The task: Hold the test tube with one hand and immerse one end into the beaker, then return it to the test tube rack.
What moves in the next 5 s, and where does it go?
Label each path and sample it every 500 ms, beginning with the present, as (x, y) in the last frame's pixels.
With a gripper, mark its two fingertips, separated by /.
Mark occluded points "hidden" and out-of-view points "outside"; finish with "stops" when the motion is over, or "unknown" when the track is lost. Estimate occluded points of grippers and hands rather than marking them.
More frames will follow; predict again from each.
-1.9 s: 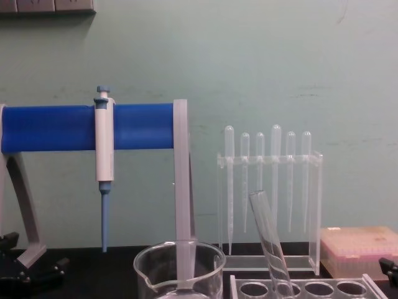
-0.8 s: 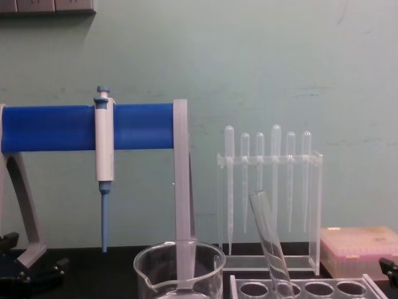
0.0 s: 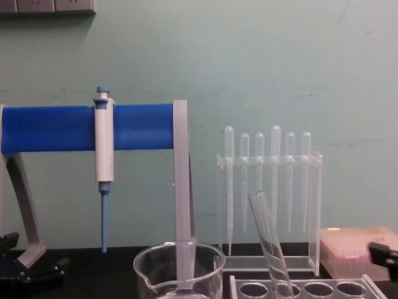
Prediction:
glass test tube: (279, 272) (279, 272) (279, 272) (279, 272) (280, 267) (288, 222) (296, 181) stops
robot's right gripper: (378, 254)/outside (284, 260)/(320, 223) (254, 265)/(288, 234) (247, 257)/(269, 236) (259, 234)/(267, 228) (272, 176)/(282, 172) (284, 140)/(294, 138) (283, 142)/(293, 139) stops

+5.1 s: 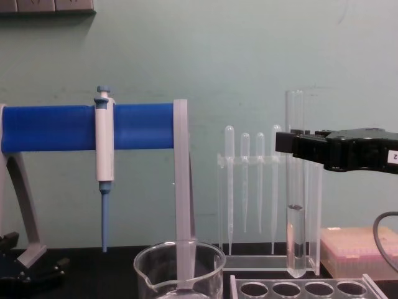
glass test tube: (295, 184) (295, 184) (295, 184) (295, 184) (288, 187) (250, 202) (213, 217) (183, 231) (183, 244) (183, 254) (183, 254)
robot's right gripper: (283, 143)/(293, 140) (283, 143)/(293, 140) (283, 143)/(293, 140) (283, 143)/(293, 140) (283, 143)/(293, 140) (266, 125)/(276, 122) (181, 116)/(191, 113) (168, 205)/(178, 200) (168, 220)/(178, 215) stops

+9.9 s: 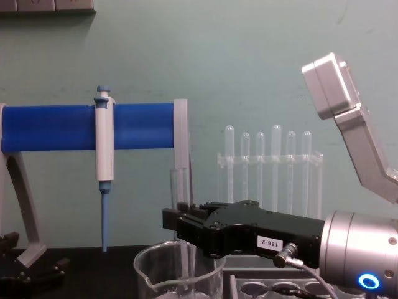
glass test tube: (183, 254) (183, 254) (183, 254) (183, 254) (183, 254) (183, 254) (183, 254) (183, 254) (183, 254) (183, 254) (184, 245)

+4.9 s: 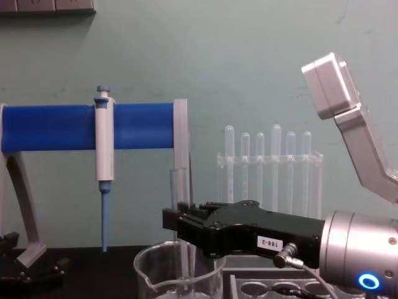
glass test tube: (183, 254) (187, 209) (191, 165) (195, 120) (240, 167) (277, 209) (278, 233) (281, 258) (282, 272) (278, 273) (278, 273)
robot's right gripper: (169, 218)/(179, 213) (169, 218)/(179, 213) (168, 197)/(178, 191) (180, 80)/(191, 77) (243, 112)/(253, 109) (260, 172)/(269, 167) (260, 194)/(269, 187) (264, 224)/(273, 218) (261, 251)/(274, 237) (312, 259)/(343, 229) outside

